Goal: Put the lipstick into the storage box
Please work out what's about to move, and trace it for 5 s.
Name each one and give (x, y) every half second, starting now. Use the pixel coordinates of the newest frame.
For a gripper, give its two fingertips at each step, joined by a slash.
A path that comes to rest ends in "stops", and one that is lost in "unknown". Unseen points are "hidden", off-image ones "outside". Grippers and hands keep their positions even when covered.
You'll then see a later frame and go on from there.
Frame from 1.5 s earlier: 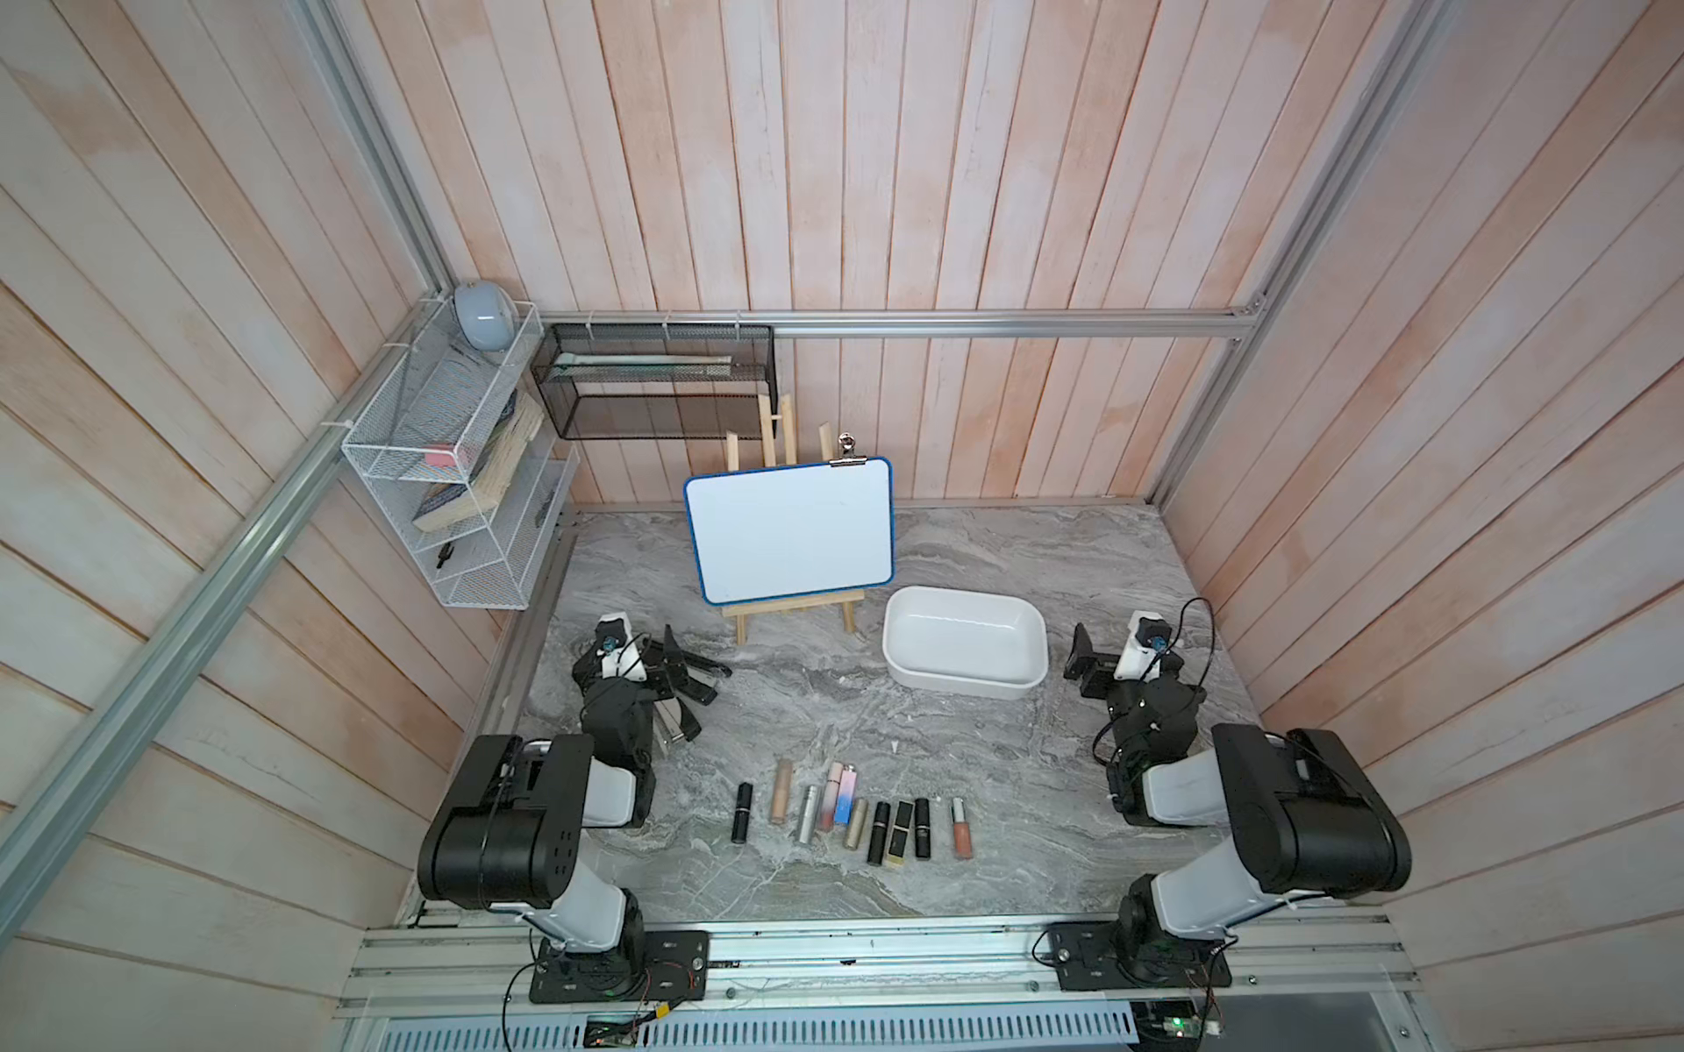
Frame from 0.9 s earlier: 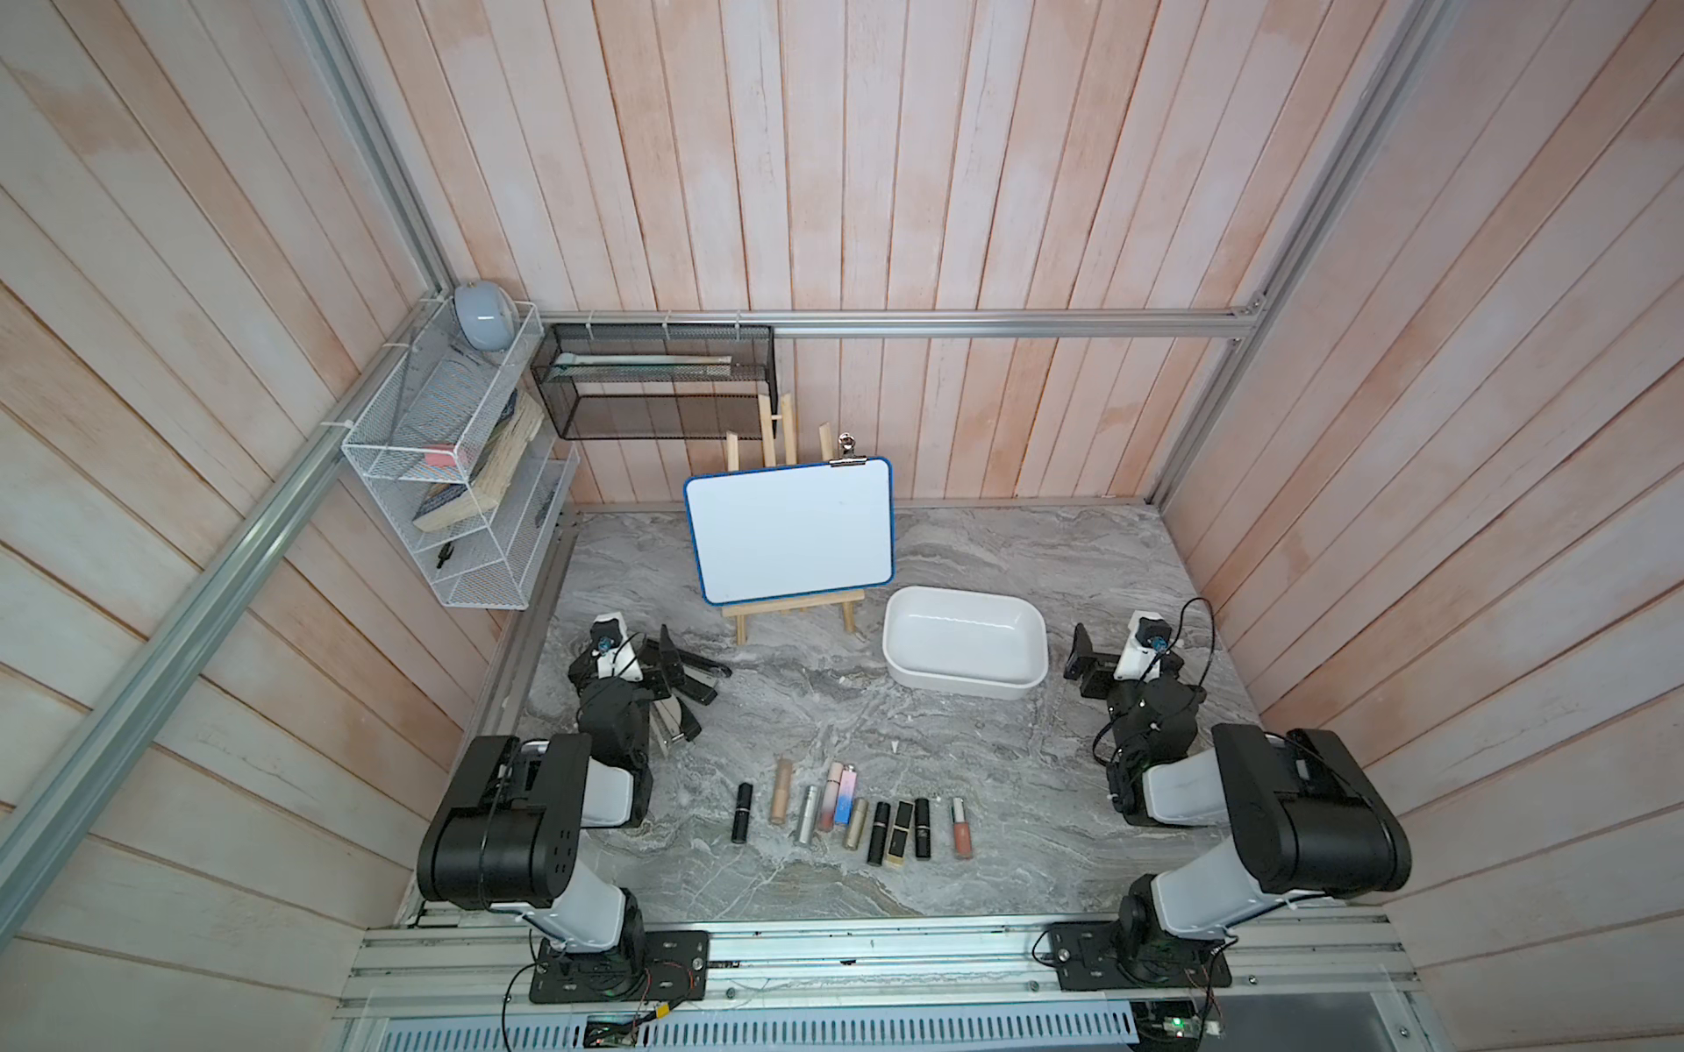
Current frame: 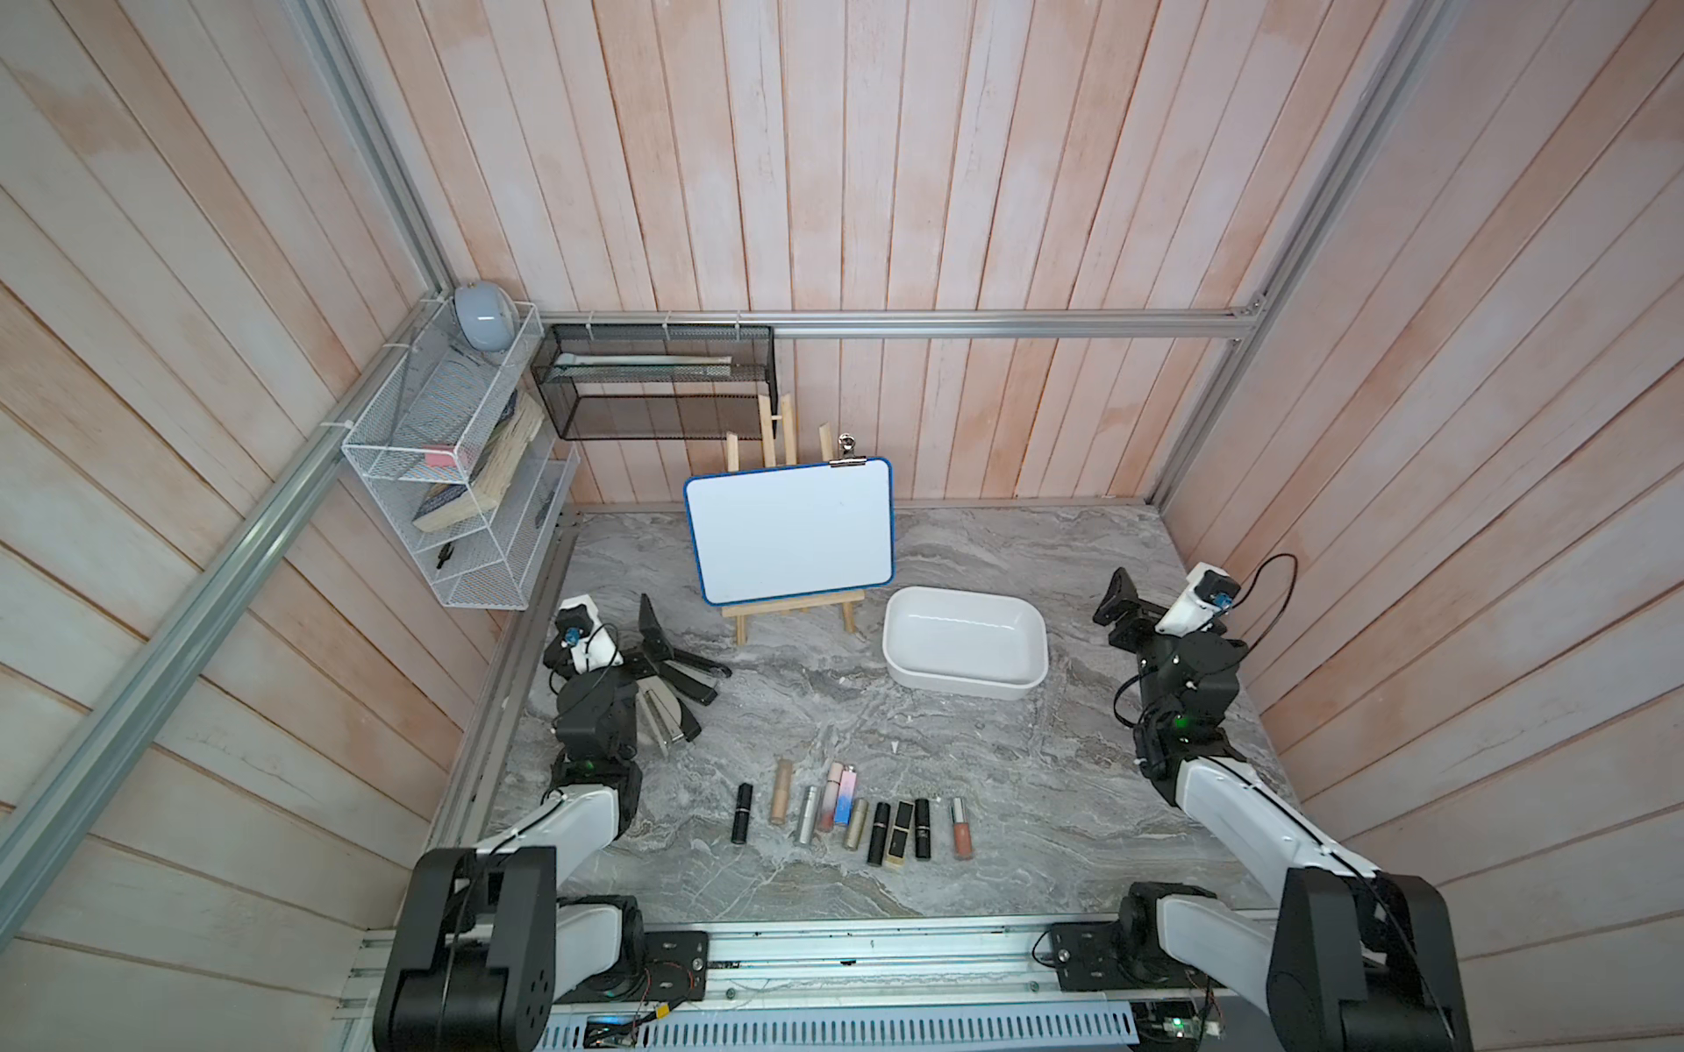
white storage box: (966, 642) (966, 642) (966, 642) (966, 642) (966, 644) (926, 670) (907, 684) (897, 694) stops
robot's left gripper: (577, 616)/(644, 598) (668, 589)/(719, 575) (750, 670)/(786, 648) (776, 694)/(815, 676) (778, 694)/(819, 680) (783, 696)/(823, 682) (784, 700)/(825, 687) (786, 703)/(828, 691) (811, 726)/(857, 725) (829, 771)/(880, 774) (828, 770)/(879, 772)
robot's right gripper: (1119, 571)/(1182, 594) (1077, 578)/(1130, 605) (1037, 616)/(1079, 637) (1027, 640)/(1046, 649) (1033, 660)/(1037, 661) (1006, 674)/(1010, 675) (971, 696)/(975, 697) (962, 693)/(988, 696) (959, 730)/(991, 731) (939, 830)/(977, 824) (957, 846)/(993, 843)

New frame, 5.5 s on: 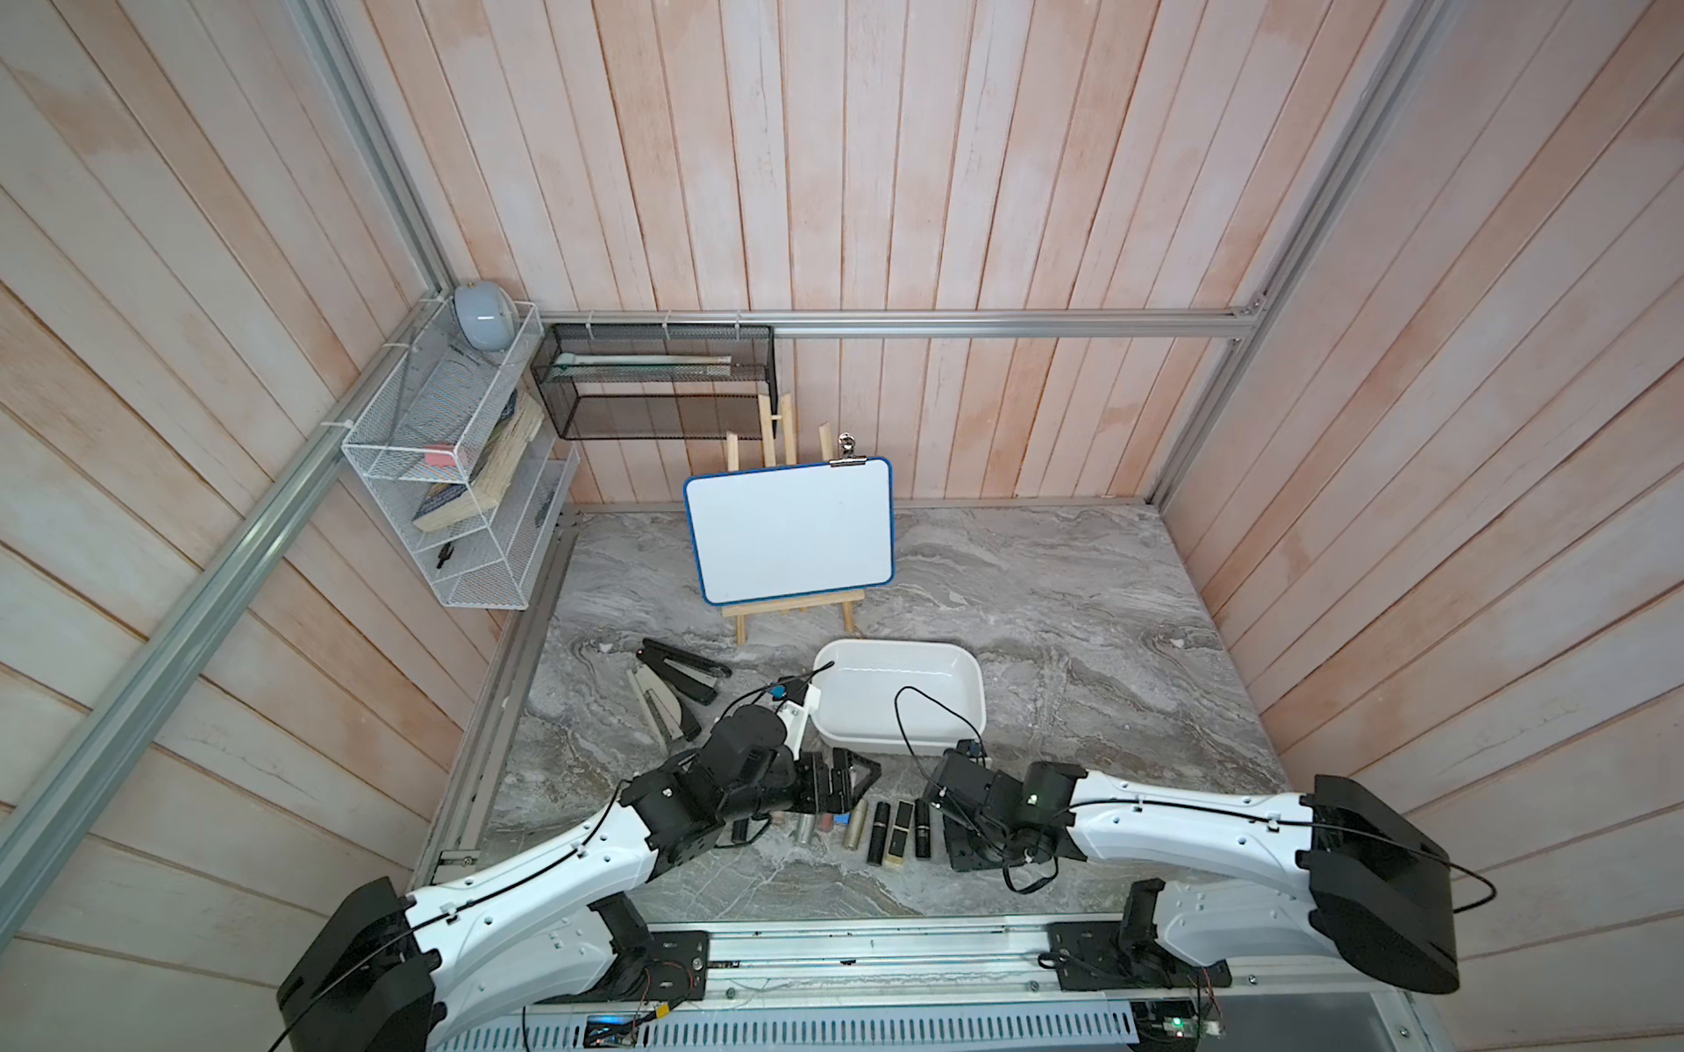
coral lipstick with silver cap: hidden hidden hidden (958, 679) (912, 668) (895, 665) (888, 670) (887, 669) (881, 665) (856, 679) (850, 690)
robot's left gripper: (828, 770)/(879, 771) (826, 768)/(877, 770) (826, 767)/(877, 768) (827, 711)/(855, 701) (864, 673)/(874, 671) (888, 661)/(901, 669) (895, 665)/(905, 670) (898, 667)/(903, 669) (885, 654)/(896, 654) (852, 680)/(867, 680) (847, 691)/(861, 692)
robot's right gripper: (953, 847)/(980, 844) (954, 846)/(974, 844) (956, 834)/(972, 832) (946, 696)/(956, 695) (903, 688)/(906, 684) (893, 687)/(894, 683) (887, 692)/(889, 688) (885, 693)/(888, 688) (920, 664)/(940, 656) (952, 680)/(990, 684) (956, 695)/(994, 699)

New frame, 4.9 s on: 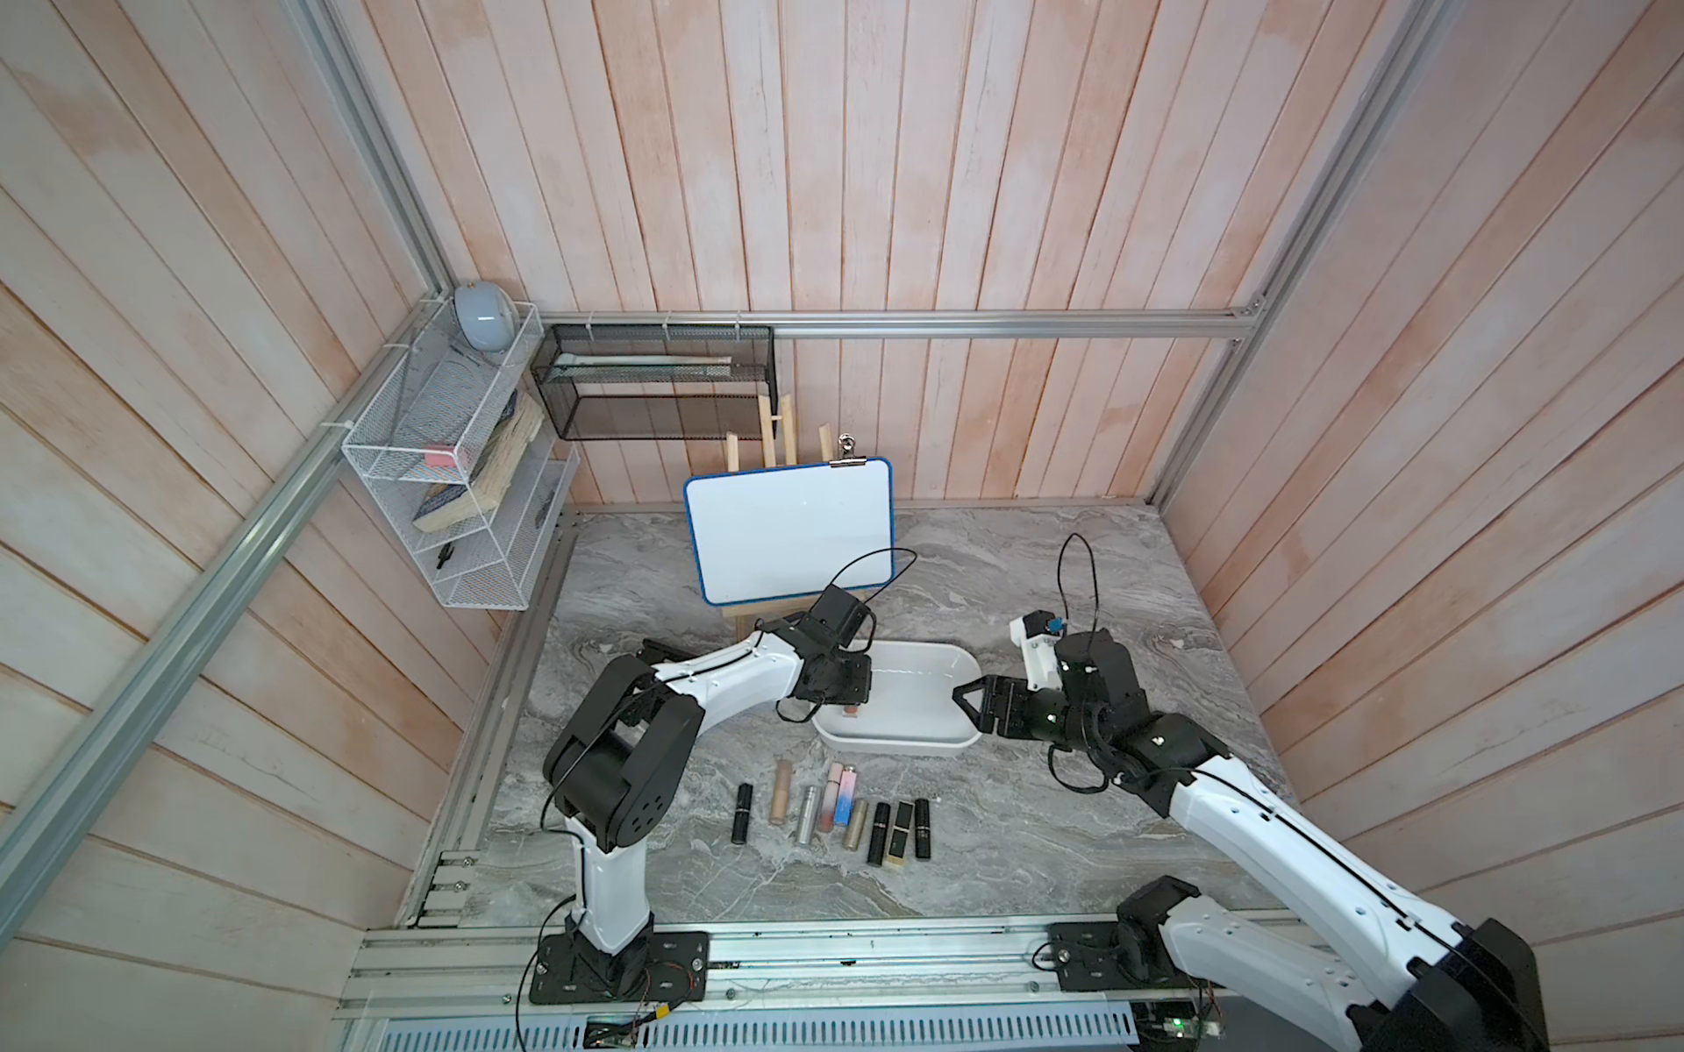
robot's left gripper: (848, 689)/(862, 690) (848, 689)/(862, 690) (846, 690)/(868, 691) (851, 667)/(878, 669) (861, 652)/(887, 652) (842, 672)/(876, 675) (813, 721)/(844, 720) (802, 741)/(831, 740) stops
robot's right gripper: (956, 693)/(994, 697) (958, 704)/(996, 708) (960, 702)/(998, 706) (957, 705)/(995, 707) (941, 718)/(979, 719) (914, 749)/(955, 744) (896, 783)/(941, 774) (889, 815)/(936, 804) (902, 833)/(943, 825) (916, 840)/(950, 834) (917, 847)/(949, 840)

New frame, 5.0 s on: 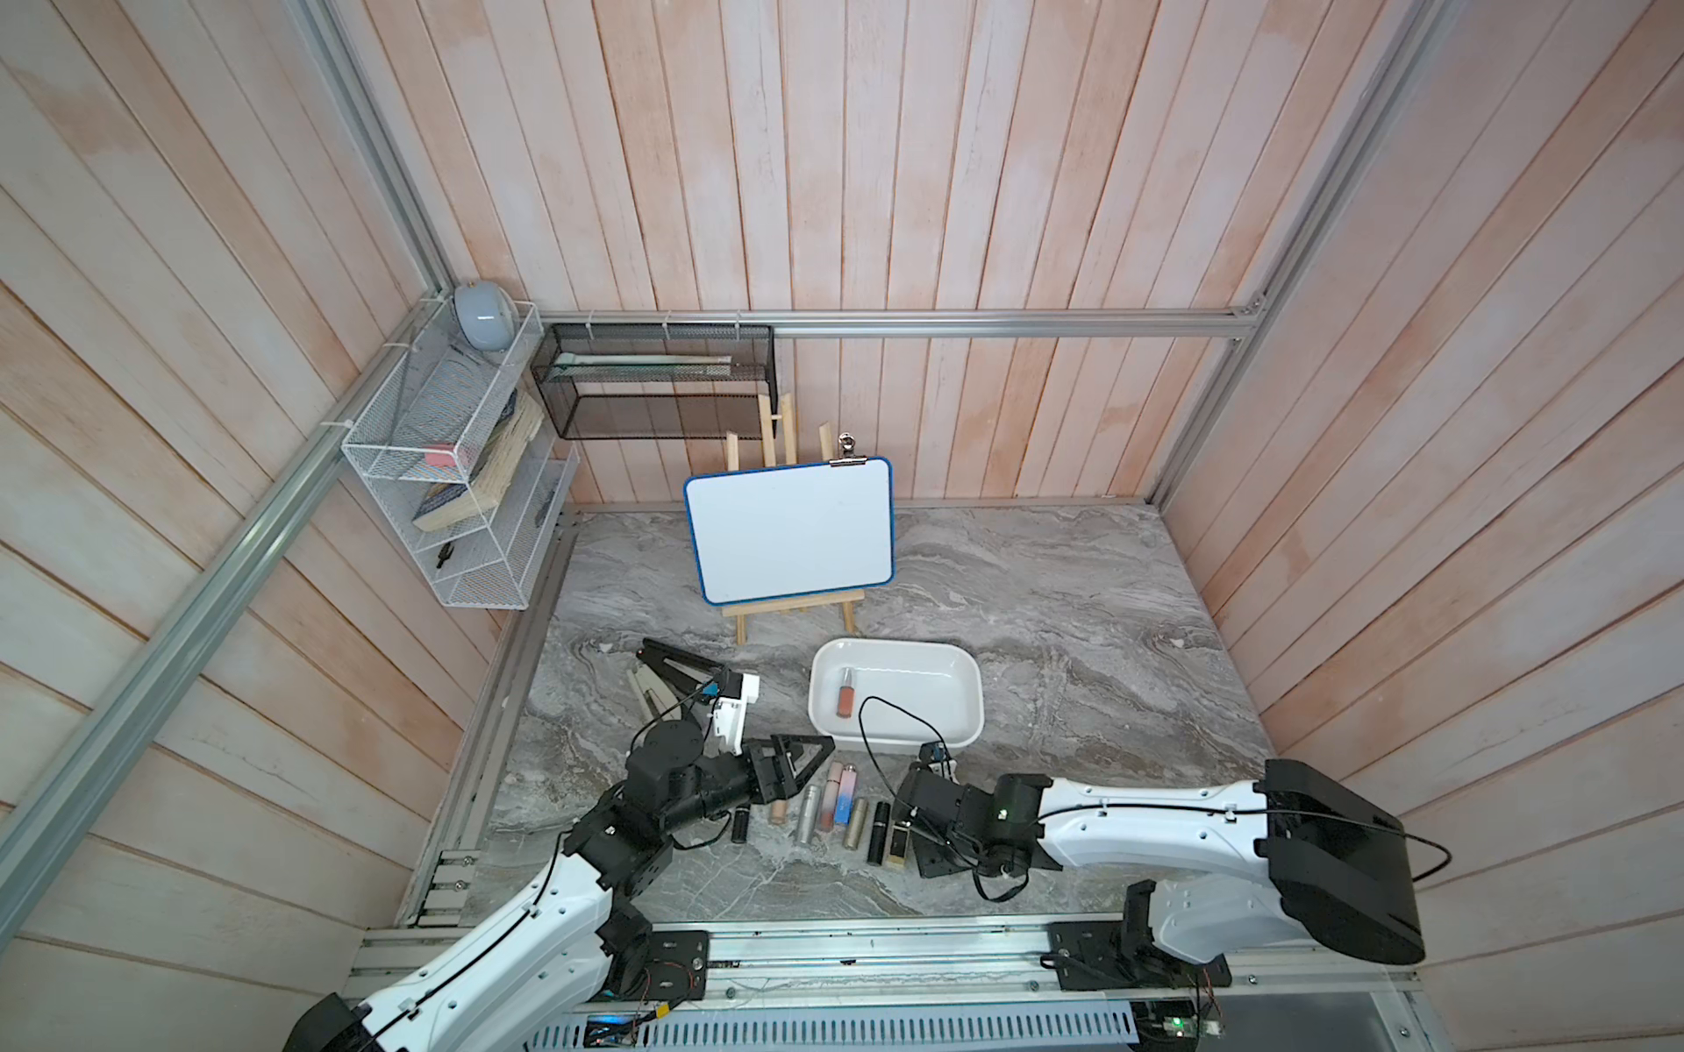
black lipstick with gold band: hidden hidden hidden hidden (939, 760) (918, 700) (904, 698) stops
robot's left gripper: (802, 746)/(832, 744) (802, 747)/(832, 744) (802, 747)/(832, 744) (801, 748)/(833, 744) (814, 734)/(843, 733) (856, 696)/(868, 697) (882, 678)/(896, 686) (886, 689)/(901, 695) stops
robot's right gripper: (917, 847)/(950, 839) (915, 845)/(942, 838) (922, 841)/(939, 837) (929, 838)/(943, 835) (937, 766)/(950, 766) (916, 704)/(921, 701) (898, 718)/(901, 714) stops

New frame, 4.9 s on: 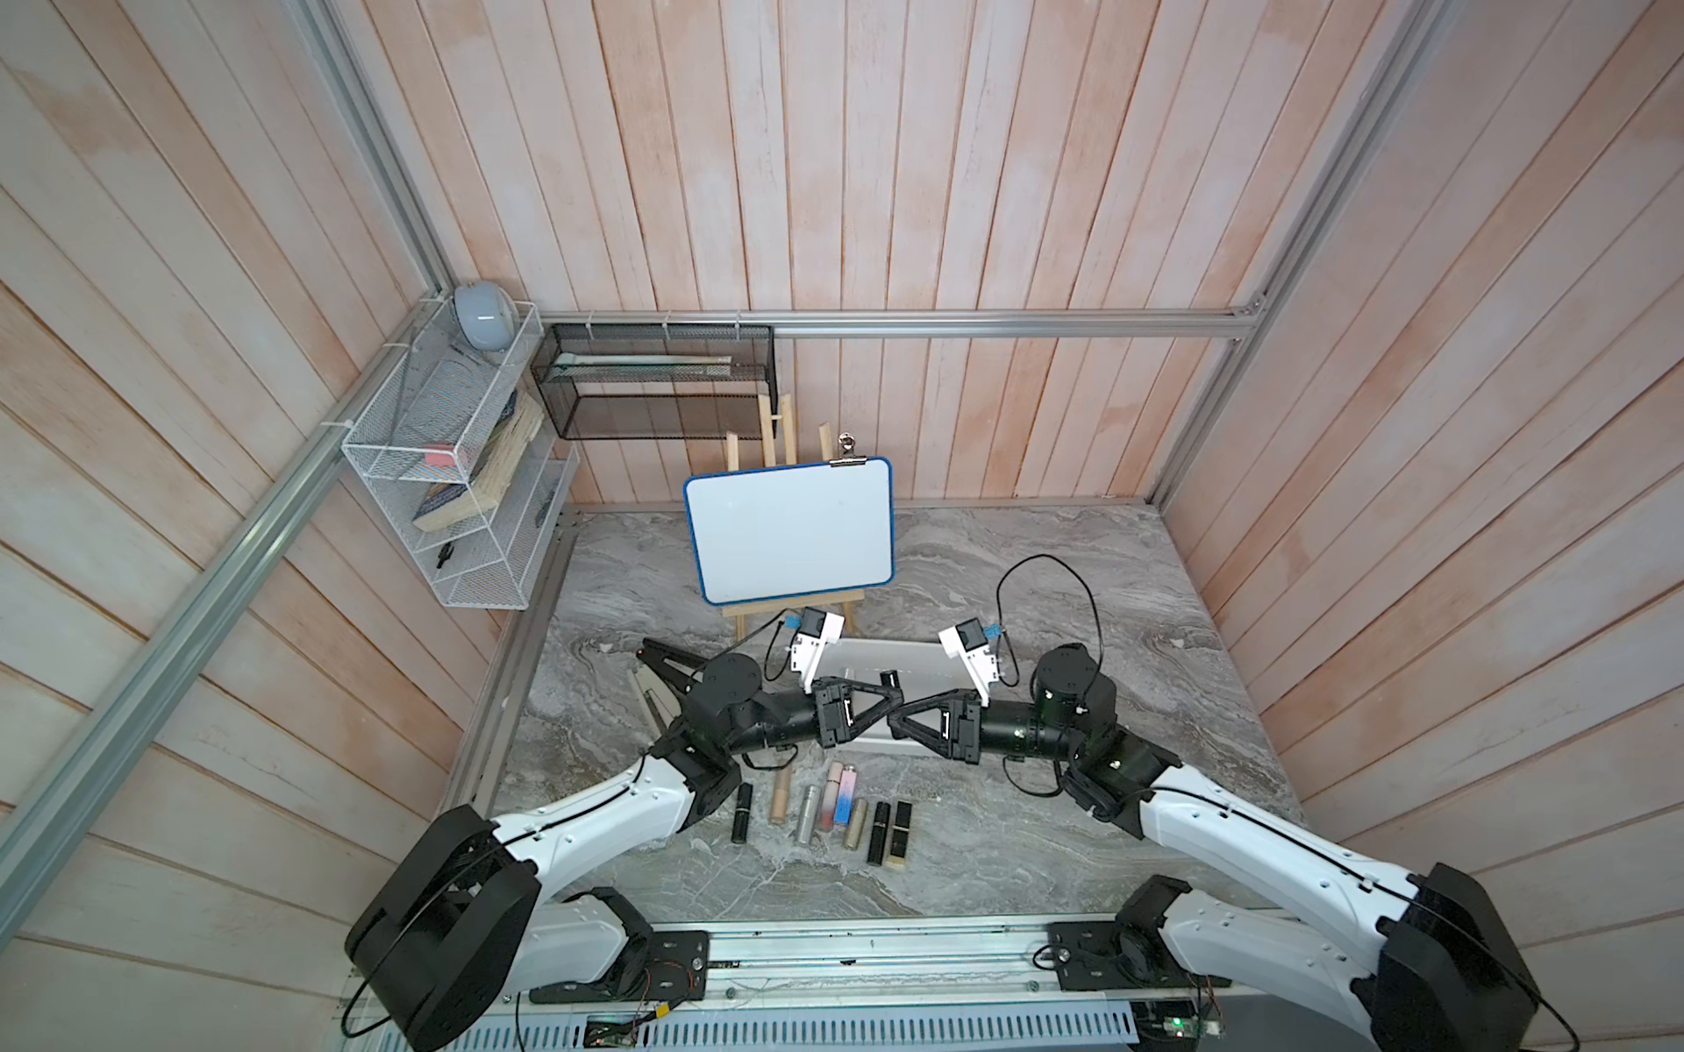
black lipstick with gold band: (892, 702) (892, 681) (874, 681) (865, 688) stops
robot's left gripper: (897, 696)/(902, 698) (894, 679)/(902, 680) (872, 675)/(885, 676) (857, 687)/(870, 689) (858, 686)/(871, 688) (849, 690)/(872, 694) (857, 658)/(884, 661) (832, 673)/(868, 678) (802, 720)/(837, 725) stops
robot's right gripper: (889, 718)/(893, 714) (912, 705)/(929, 696) (951, 705)/(984, 707) (954, 714)/(986, 717) (954, 718)/(988, 721) (955, 718)/(988, 721) (946, 727)/(979, 730) (881, 812)/(924, 799) (879, 838)/(926, 822) stops

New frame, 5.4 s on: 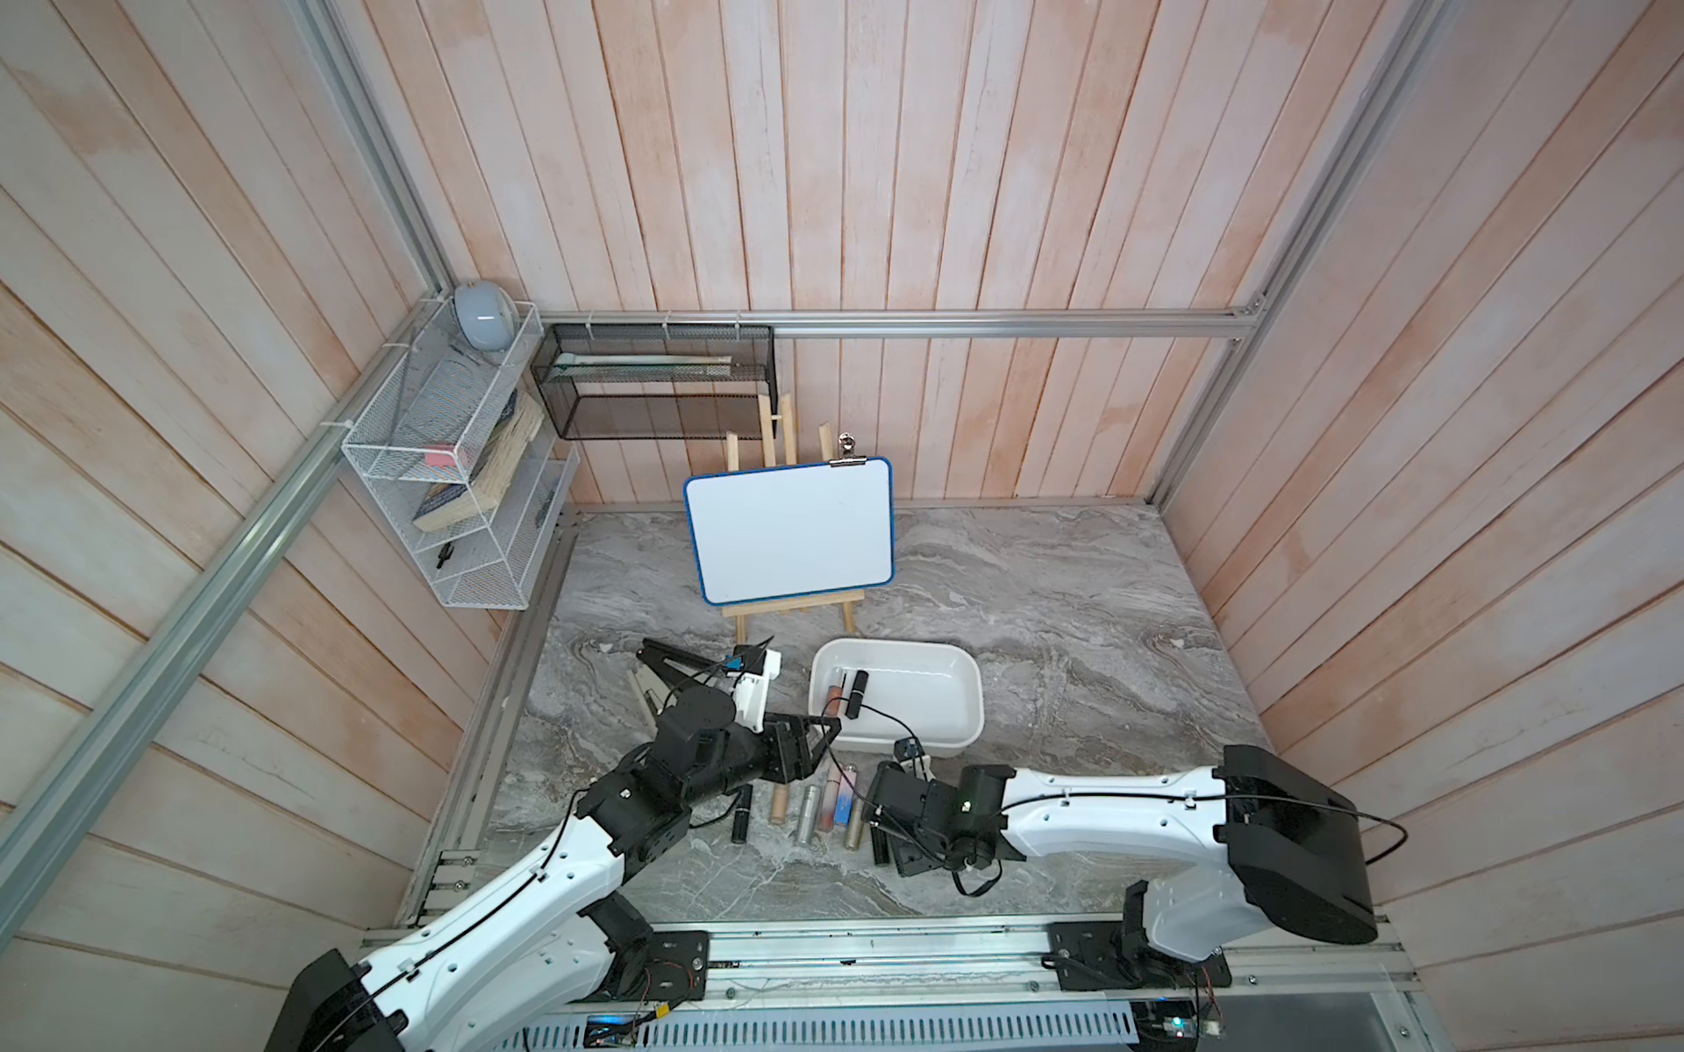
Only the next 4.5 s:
robot's left gripper: (805, 721)/(839, 725) (804, 726)/(838, 729) (802, 729)/(837, 732) (802, 729)/(836, 731) (808, 710)/(841, 713) (864, 683)/(870, 685) (882, 676)/(890, 685) (895, 679)/(905, 687) stops
robot's right gripper: (899, 844)/(939, 832) (903, 844)/(933, 835) (902, 845)/(927, 835) (901, 840)/(917, 833) (912, 770)/(924, 768) (922, 712)/(925, 710) (903, 710)/(904, 708) stops

